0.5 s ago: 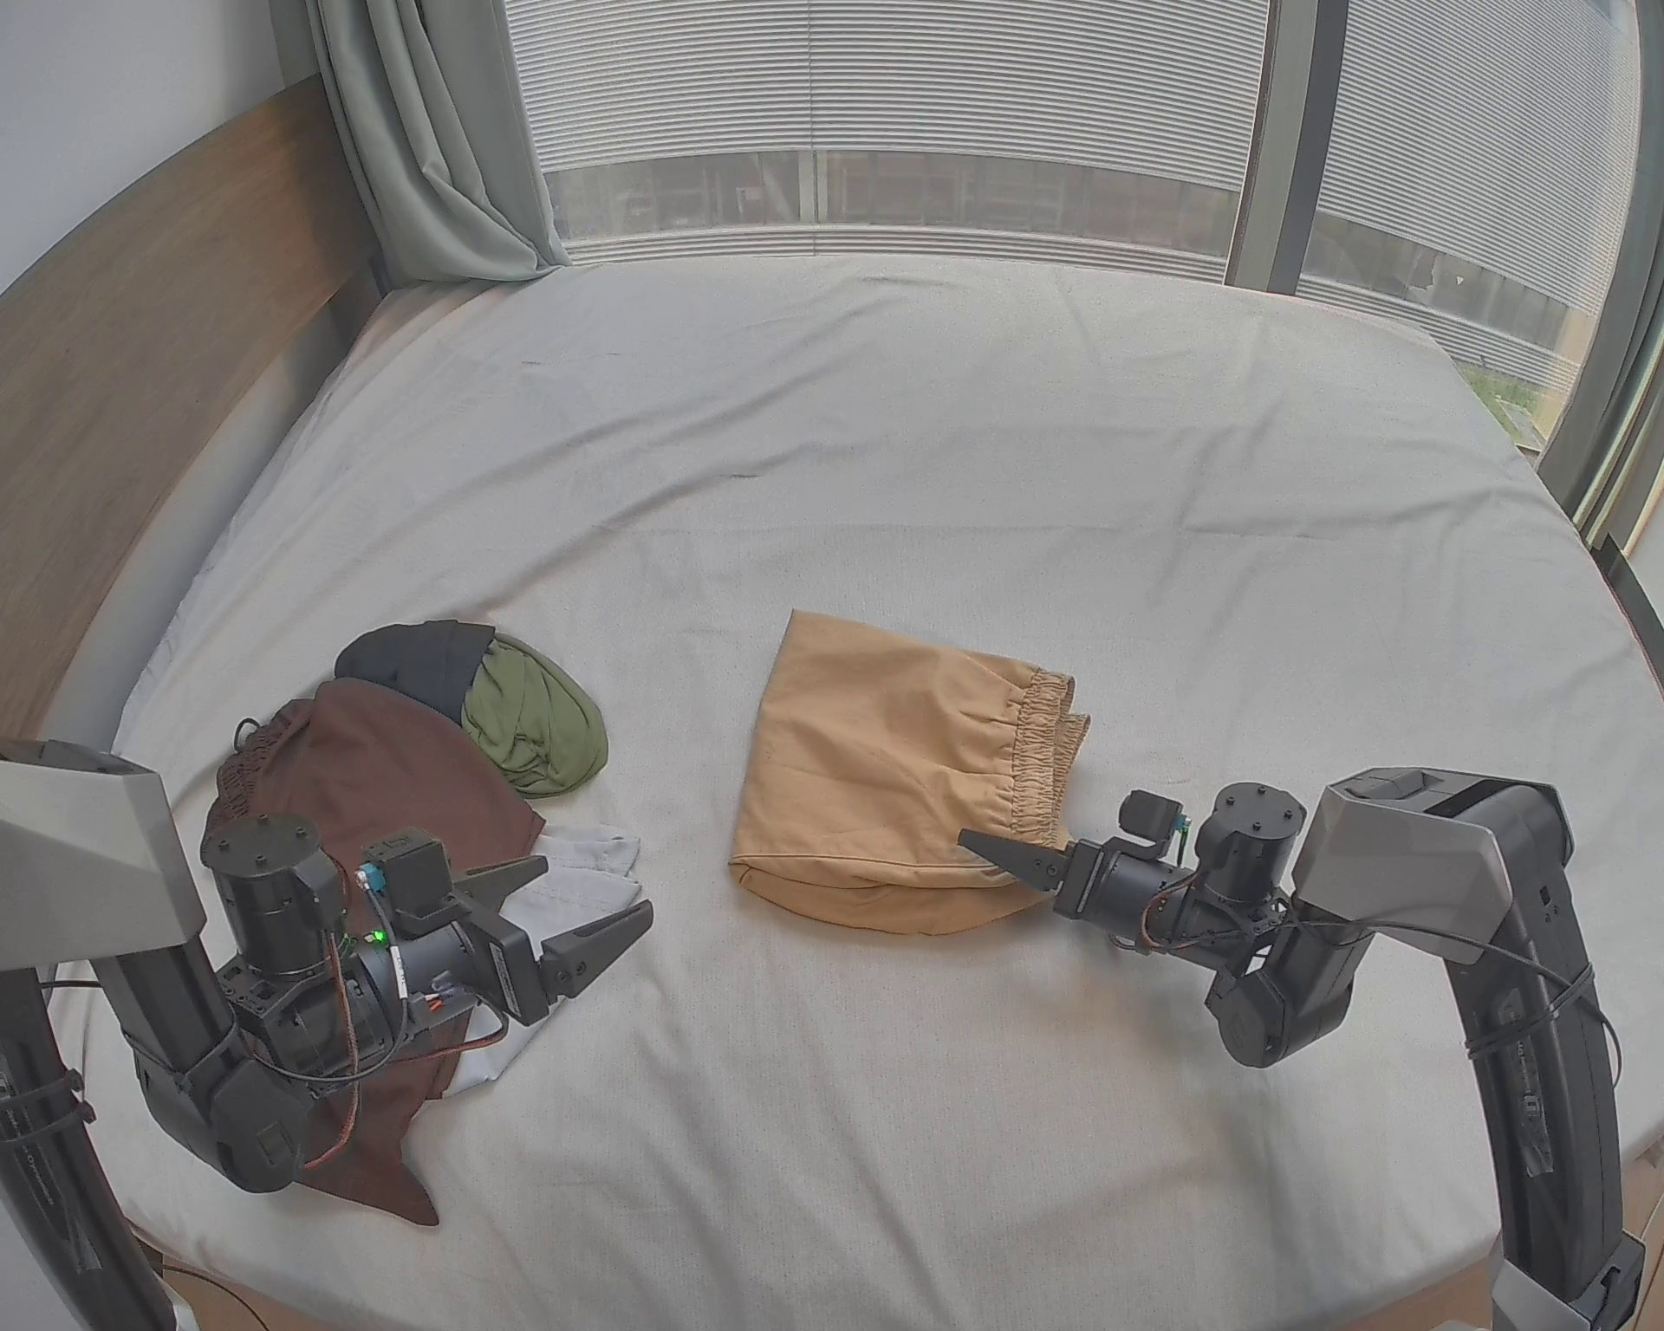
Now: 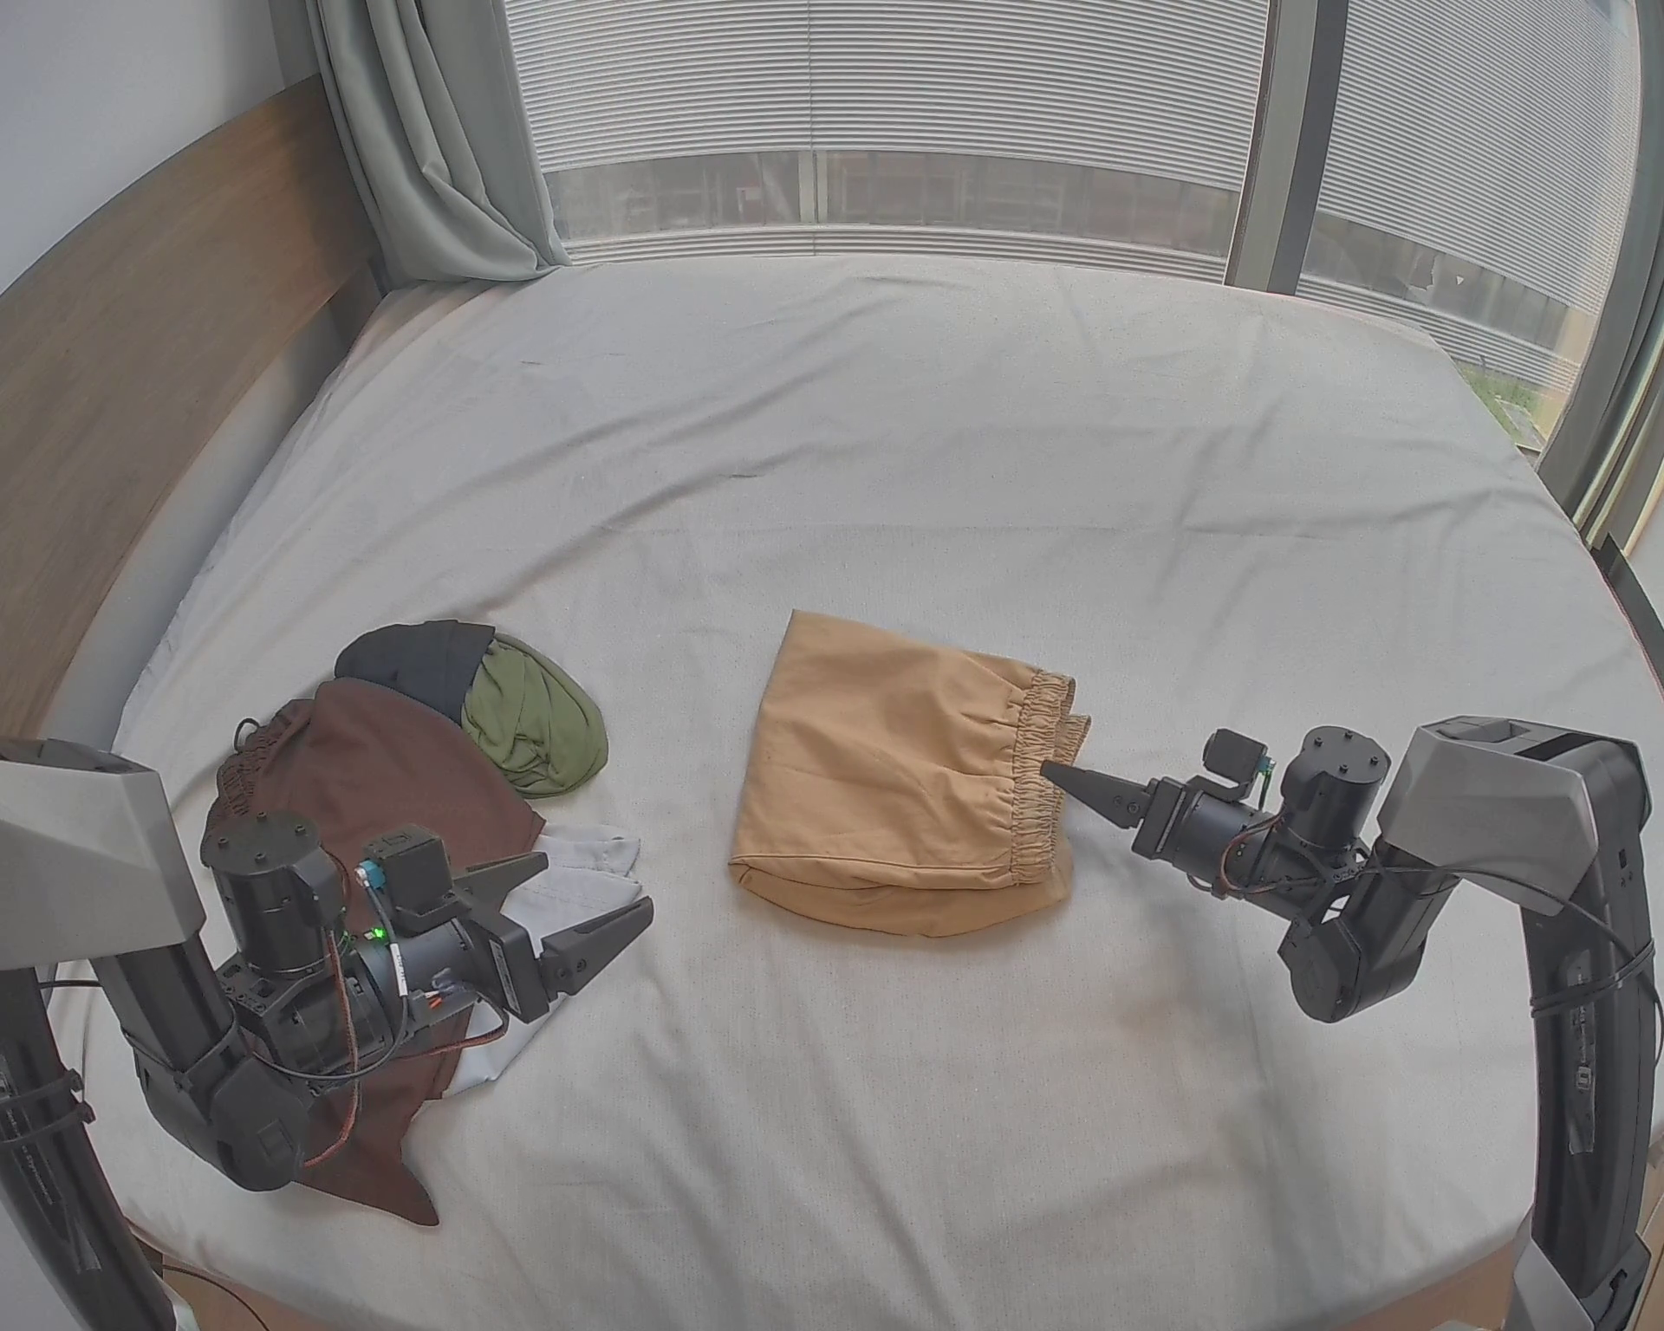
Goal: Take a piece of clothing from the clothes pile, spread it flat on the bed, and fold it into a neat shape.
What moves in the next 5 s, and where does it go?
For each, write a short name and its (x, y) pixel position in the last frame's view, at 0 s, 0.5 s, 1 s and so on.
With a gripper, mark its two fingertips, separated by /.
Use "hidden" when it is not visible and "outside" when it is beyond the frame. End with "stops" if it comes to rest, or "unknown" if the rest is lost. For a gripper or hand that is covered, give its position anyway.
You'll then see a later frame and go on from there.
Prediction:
robot's left gripper: (547, 863)/(647, 910) (546, 863)/(646, 910) (546, 862)/(646, 909) (546, 865)/(646, 913) (547, 866)/(646, 914) (548, 858)/(647, 909) (562, 853)/(660, 922) (574, 859)/(678, 1015) (449, 822)/(568, 1032) (357, 855)/(480, 1053) (238, 985)/(360, 1137)
robot's right gripper: (1048, 763)/(1091, 772) (1016, 731)/(1059, 735) (983, 764)/(1028, 765) (971, 805)/(1017, 805) (962, 791)/(1010, 790) (973, 757)/(1024, 752) (971, 836)/(1044, 773) (1139, 897)/(1224, 777) (1377, 865)/(1442, 746) (1480, 943)/(1551, 808) (1522, 1086)/(1602, 945)

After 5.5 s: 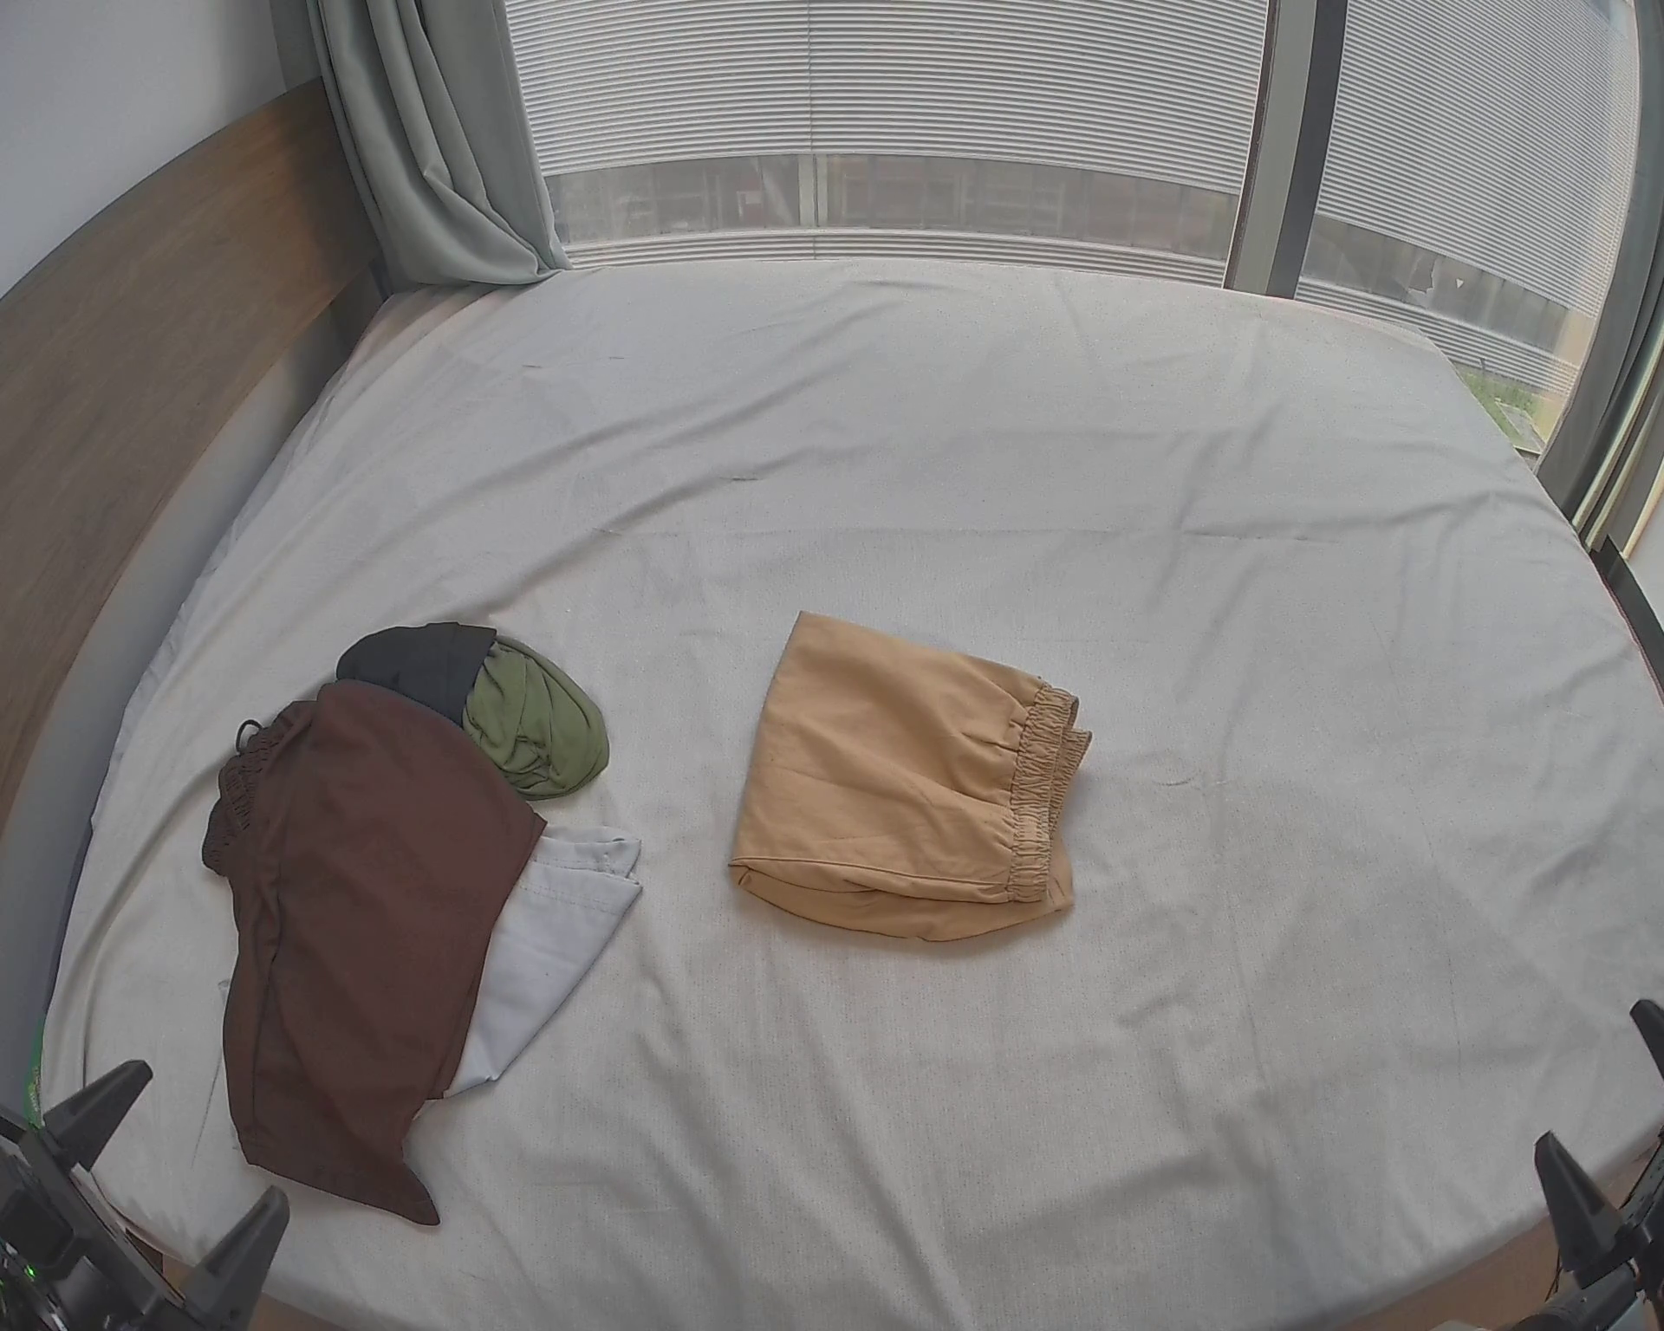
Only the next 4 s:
robot's left gripper: (149, 1068)/(276, 1188) (116, 1111)/(241, 1217) (61, 1096)/(177, 1164) (70, 1114)/(185, 1175) stops
robot's right gripper: (1547, 1132)/(1638, 1004) (1532, 1160)/(1626, 1059) (1569, 1112)/(1655, 1053) (1561, 1121)/(1650, 1054) (1561, 1121)/(1649, 1054) (1554, 1127)/(1645, 1057) (1537, 1139)/(1627, 1061) (1519, 1180)/(1603, 1074) (1520, 1162)/(1608, 1079)

